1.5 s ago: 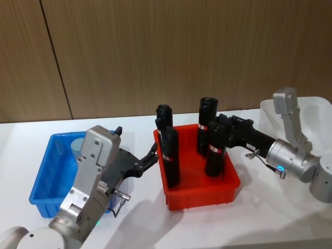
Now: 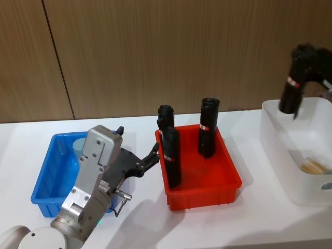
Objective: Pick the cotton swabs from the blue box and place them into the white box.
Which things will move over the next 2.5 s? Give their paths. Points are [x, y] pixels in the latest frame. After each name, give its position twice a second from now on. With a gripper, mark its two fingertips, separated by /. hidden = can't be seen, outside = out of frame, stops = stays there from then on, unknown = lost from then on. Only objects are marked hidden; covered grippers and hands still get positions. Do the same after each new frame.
black folded umbrella: [296, 79] [312, 127] [322, 156] [324, 155] stops
robot's right gripper: [289, 50]/[300, 46] [320, 65]/outside [328, 74]/outside [331, 76]/outside stops

